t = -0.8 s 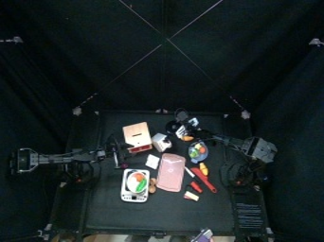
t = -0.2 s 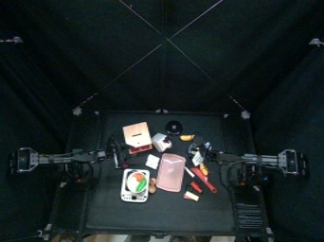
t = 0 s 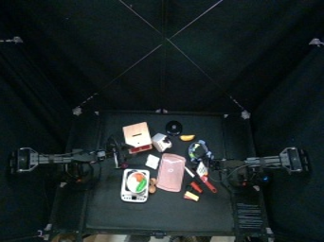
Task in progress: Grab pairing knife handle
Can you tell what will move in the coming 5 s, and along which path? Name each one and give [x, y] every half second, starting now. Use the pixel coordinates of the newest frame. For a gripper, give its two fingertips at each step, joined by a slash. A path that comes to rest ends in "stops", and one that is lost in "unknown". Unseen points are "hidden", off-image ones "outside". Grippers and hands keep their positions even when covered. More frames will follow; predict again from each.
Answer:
robot's right gripper: [186, 164]/[191, 157] [192, 184]/[196, 176] [193, 183]/[198, 176] stops

